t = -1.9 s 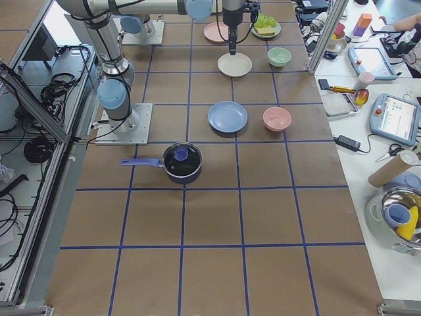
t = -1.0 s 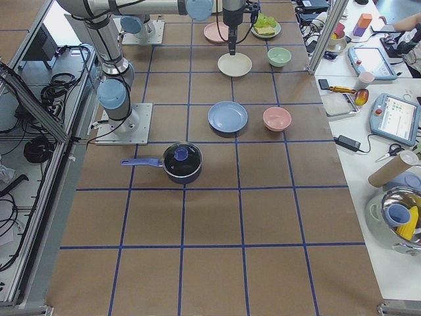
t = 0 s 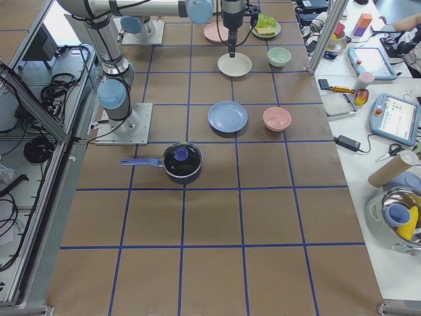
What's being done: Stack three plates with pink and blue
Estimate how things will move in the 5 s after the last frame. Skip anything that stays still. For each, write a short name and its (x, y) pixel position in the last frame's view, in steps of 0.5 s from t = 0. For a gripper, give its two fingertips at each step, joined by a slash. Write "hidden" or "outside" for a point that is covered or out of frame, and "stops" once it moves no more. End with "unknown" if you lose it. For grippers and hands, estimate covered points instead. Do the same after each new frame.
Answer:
robot's left gripper: (222, 9)/(223, 18) (221, 18)/(222, 27) (221, 23)/(222, 32) (221, 28)/(222, 37) (219, 32)/(221, 40) (218, 35)/(219, 42) (218, 38)/(219, 43) (219, 41)/(220, 43) (221, 41)/(221, 42) (223, 38)/(223, 39) (225, 37)/(225, 37)
robot's right gripper: (234, 43)/(232, 57) (233, 44)/(232, 57) (233, 44)/(232, 57) (233, 44)/(232, 57) (233, 46)/(231, 59) (233, 46)/(231, 59) (233, 46)/(231, 59) (233, 48)/(231, 61) (233, 49)/(231, 62) (232, 59)/(229, 73) (235, 79)/(233, 93)

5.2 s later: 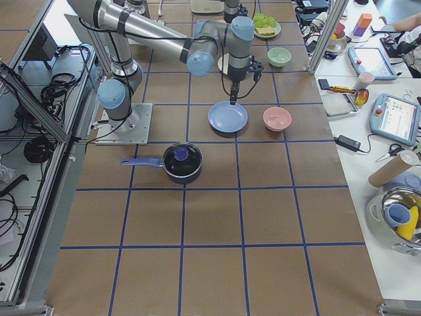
pink plate: hidden hidden (234, 25) (235, 30) (236, 35) (237, 41) (239, 47) (239, 50) (238, 52) (237, 54) (236, 56)
blue plate: (228, 117) (228, 117) (228, 117) (228, 117) (229, 117) (230, 116) (231, 115) (234, 111) (236, 108) (237, 106) (238, 104)
robot's left gripper: (227, 35)/(227, 36) (232, 29)/(232, 30) (236, 33)/(236, 33) (240, 37)/(240, 38) (242, 41)/(242, 42) (241, 51)/(242, 51) (243, 57)/(244, 57) (241, 60)/(241, 61) (241, 63)/(241, 64) (240, 65)/(240, 66) (239, 67)/(239, 68)
robot's right gripper: (235, 90)/(233, 104) (233, 108)/(232, 123) (236, 121)/(236, 137) (233, 125)/(233, 139) (231, 128)/(232, 137) (231, 131)/(231, 133) (231, 130)/(231, 131) (234, 125)/(234, 125) (238, 121)/(238, 122) (239, 119)/(239, 120) (240, 118)/(240, 119)

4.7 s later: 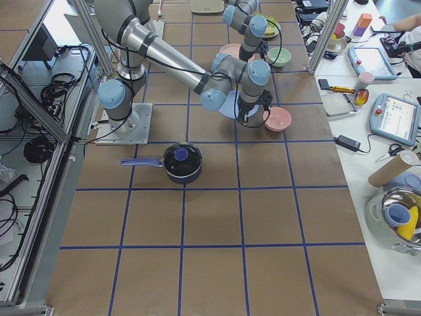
blue plate: (238, 105) (238, 104) (238, 104) (238, 104) (238, 104) (238, 102) (238, 98) (238, 94) (238, 81) (239, 72) (240, 65)
robot's left gripper: (239, 66)/(240, 66) (240, 68)/(240, 69) (239, 70)/(239, 71) (239, 71)/(239, 71) (238, 71)/(239, 72) (238, 72)/(238, 73) (237, 67)/(238, 75) (240, 50)/(243, 64) (246, 29)/(249, 43) (245, 14)/(247, 27) (239, 4)/(241, 18)
robot's right gripper: (240, 119)/(240, 119) (240, 118)/(240, 118) (239, 118)/(239, 119) (239, 118)/(239, 119) (239, 118)/(239, 118) (239, 118)/(239, 118) (239, 117)/(239, 118) (240, 108)/(240, 109) (240, 95)/(240, 95) (241, 81)/(241, 81) (240, 70)/(240, 70)

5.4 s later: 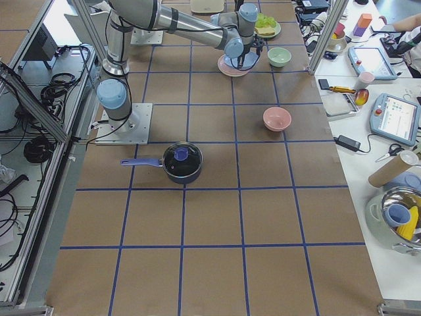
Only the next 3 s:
robot's left gripper: (233, 1)/(235, 14) outside/(228, 9) outside/(225, 8) outside/(222, 9) outside/(219, 4) outside outside
robot's right gripper: (239, 68)/(239, 69) (237, 68)/(237, 69) (241, 64)/(241, 69) (253, 53)/(254, 66) (242, 45)/(246, 59) (236, 45)/(238, 58) (237, 45)/(238, 58)

